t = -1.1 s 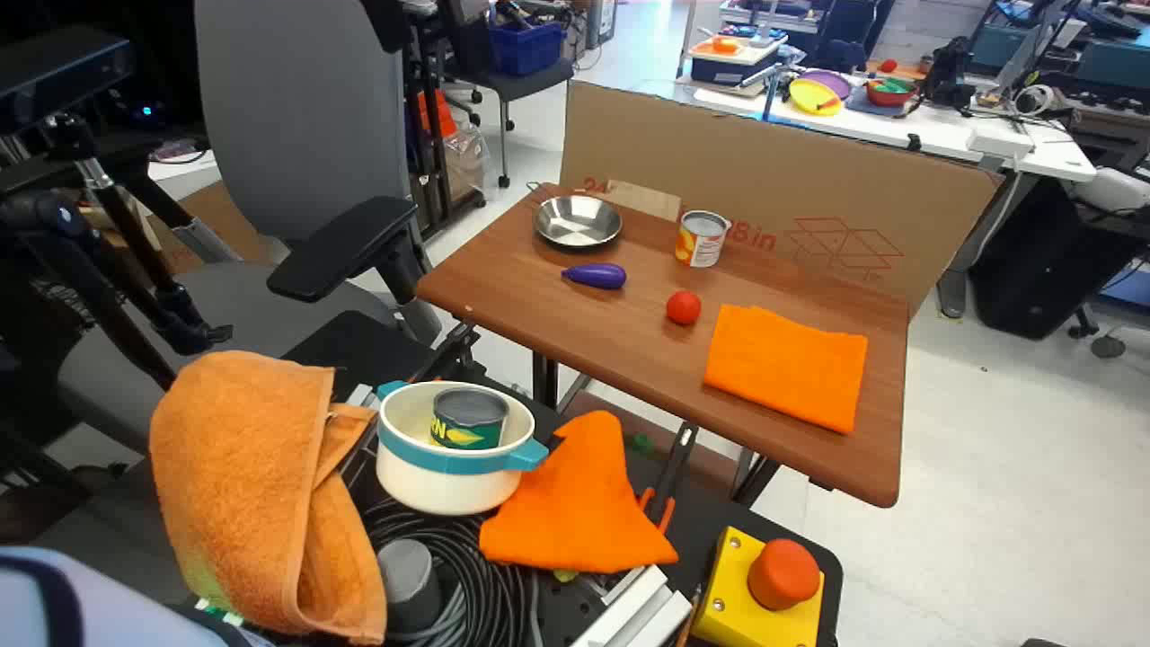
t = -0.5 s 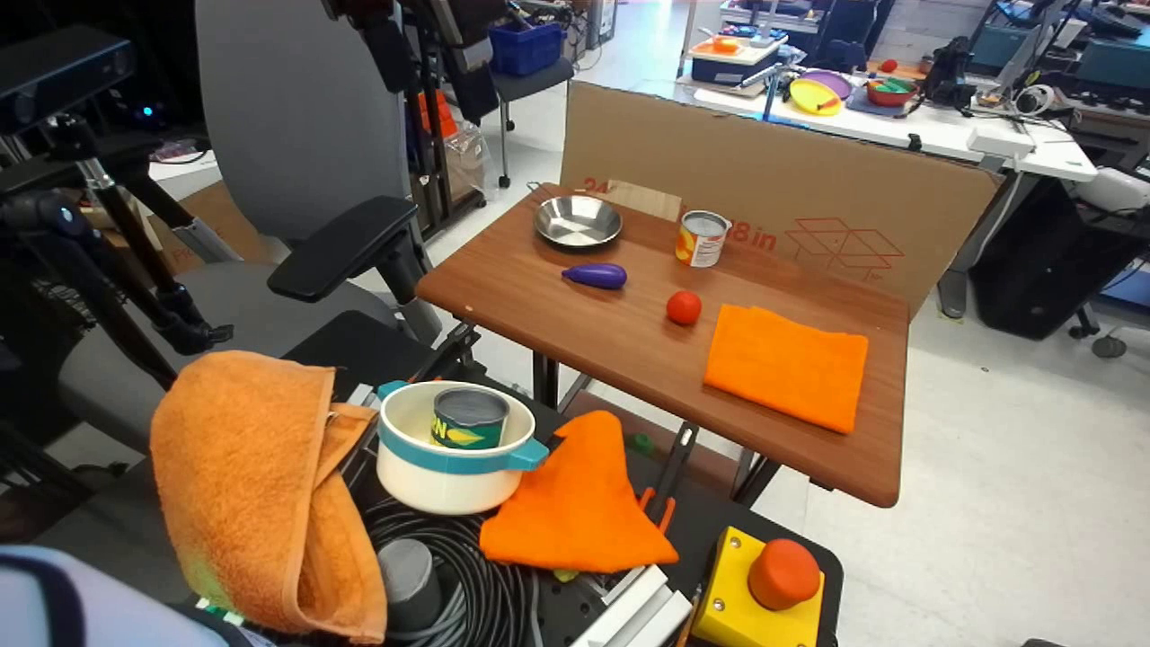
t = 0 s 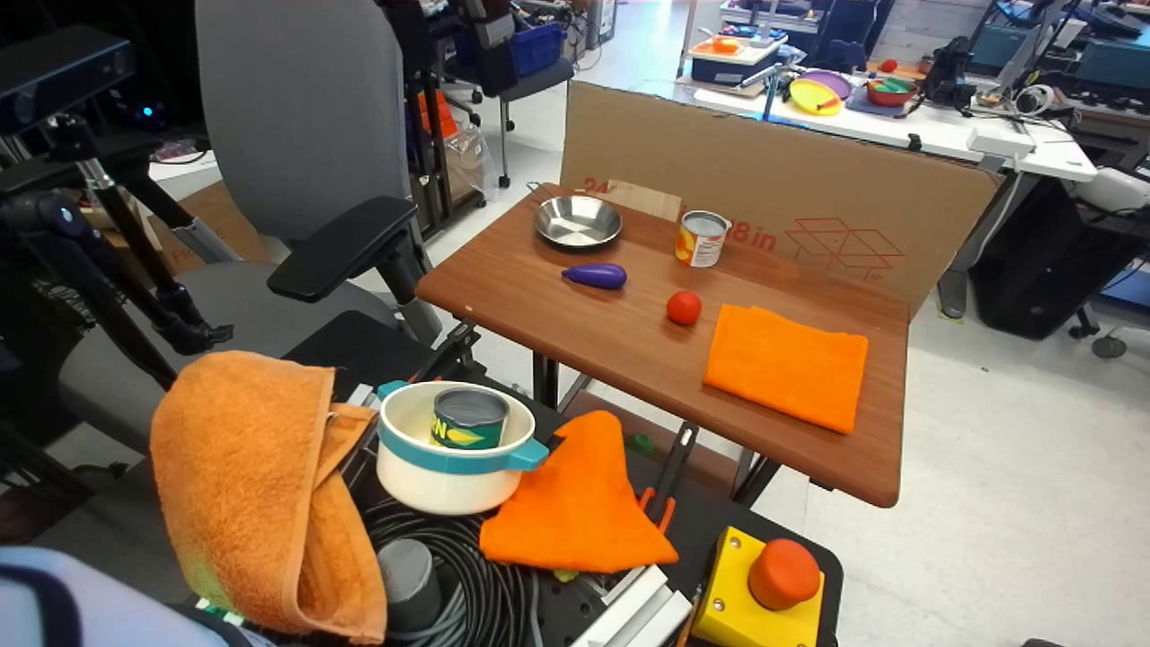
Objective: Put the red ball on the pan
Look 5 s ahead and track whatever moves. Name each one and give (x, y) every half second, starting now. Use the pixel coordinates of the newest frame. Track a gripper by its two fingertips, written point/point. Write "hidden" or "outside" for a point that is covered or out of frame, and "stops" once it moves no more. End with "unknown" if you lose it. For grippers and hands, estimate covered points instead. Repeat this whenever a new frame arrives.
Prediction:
red ball: (683, 309) (683, 309) (683, 309) (683, 309) (683, 309) (678, 295) (655, 252) (605, 174) (594, 185) (588, 208) (588, 224)
gripper: (497, 89)/(427, 65) (638, 165)/(572, 134) (723, 227)/(661, 196) (721, 272)/(667, 244) (716, 317)/(663, 292) (687, 317)/(660, 305) (672, 267)/(644, 259) (619, 186)/(592, 181) (606, 199)/(581, 195) (601, 221)/(578, 217) (599, 237)/(576, 233)

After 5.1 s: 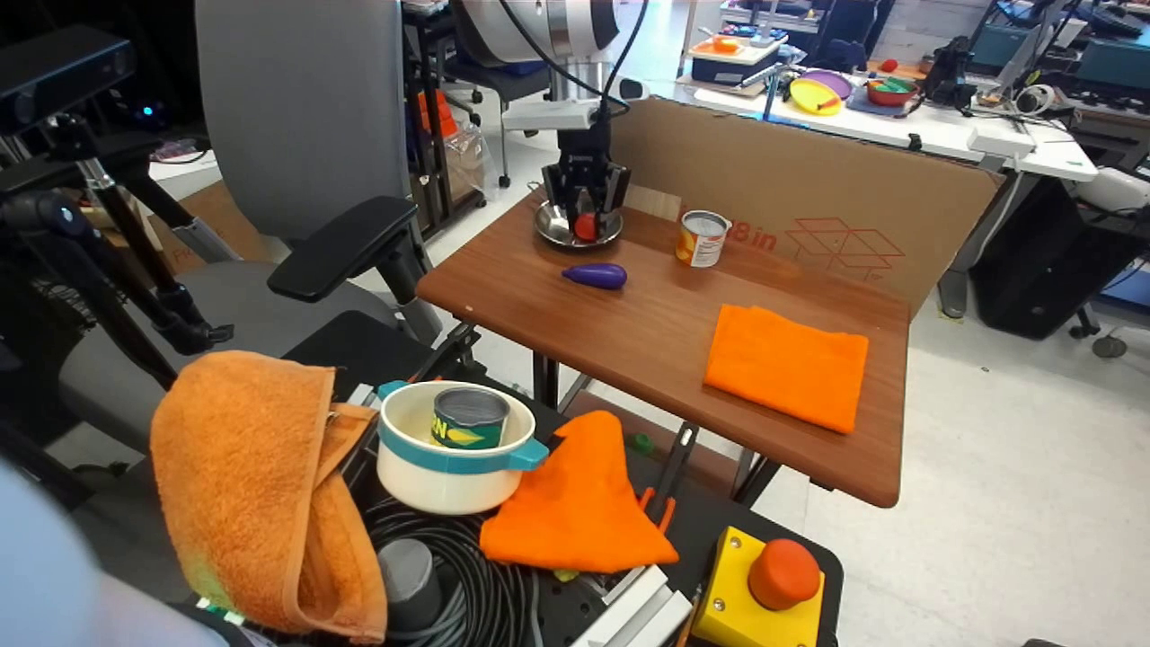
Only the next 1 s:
gripper: (600, 237)/(576, 234) (612, 220)/(563, 217) (608, 183)/(556, 179)

